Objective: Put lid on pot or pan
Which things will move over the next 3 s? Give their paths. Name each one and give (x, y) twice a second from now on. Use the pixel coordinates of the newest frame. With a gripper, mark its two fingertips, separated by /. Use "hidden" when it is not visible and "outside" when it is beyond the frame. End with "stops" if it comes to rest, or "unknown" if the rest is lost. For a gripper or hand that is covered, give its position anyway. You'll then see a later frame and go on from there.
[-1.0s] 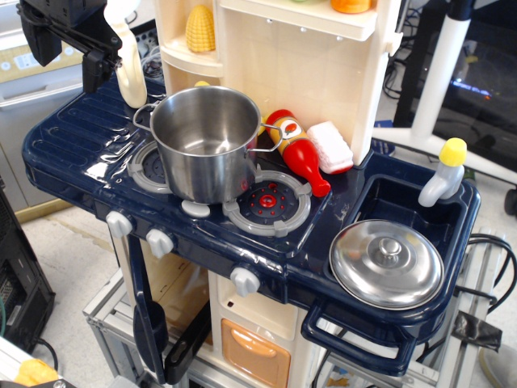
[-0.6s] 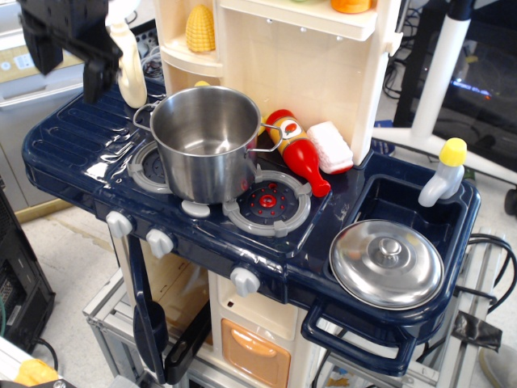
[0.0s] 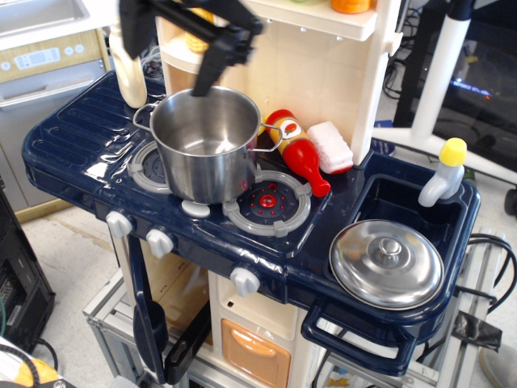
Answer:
silver pot lid: (386, 264) (386, 264) (386, 264) (388, 264) (390, 265) (350, 212) (274, 120)
black robot gripper: (133, 57)/(198, 95) (301, 160)/(372, 191) (435, 255)/(514, 286) (400, 251)/(467, 276) (366, 247)/(419, 266) (340, 195)/(367, 207) (273, 99)/(294, 115)

